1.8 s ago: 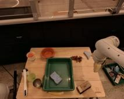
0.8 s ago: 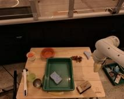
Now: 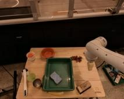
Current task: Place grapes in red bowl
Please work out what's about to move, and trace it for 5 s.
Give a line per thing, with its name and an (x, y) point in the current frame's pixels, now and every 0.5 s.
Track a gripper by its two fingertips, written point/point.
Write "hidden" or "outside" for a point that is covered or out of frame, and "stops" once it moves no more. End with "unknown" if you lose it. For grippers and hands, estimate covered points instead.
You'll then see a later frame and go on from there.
robot's right gripper: (90, 69)/(85, 56) (86, 67)/(81, 55) (84, 65)/(79, 53) (84, 64)/(79, 53) (83, 63)/(78, 53) (83, 63)/(77, 52) (82, 63)/(77, 53) (82, 63)/(76, 53) (81, 63)/(76, 53) (81, 63)/(75, 54) (80, 63)/(75, 54)

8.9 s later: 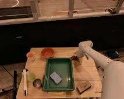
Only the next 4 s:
bunch of red grapes: (77, 59) (77, 58) (77, 57) (77, 57) (77, 56) (77, 56) (77, 55) (77, 54) (77, 54)
robot's right gripper: (79, 63)/(74, 55) (79, 63)/(74, 55) (79, 62)/(75, 55) (77, 59)/(76, 58) (77, 59)/(77, 58) (78, 58)/(78, 57) (79, 56)/(78, 55) (78, 54)/(78, 54) (77, 54)/(77, 53)

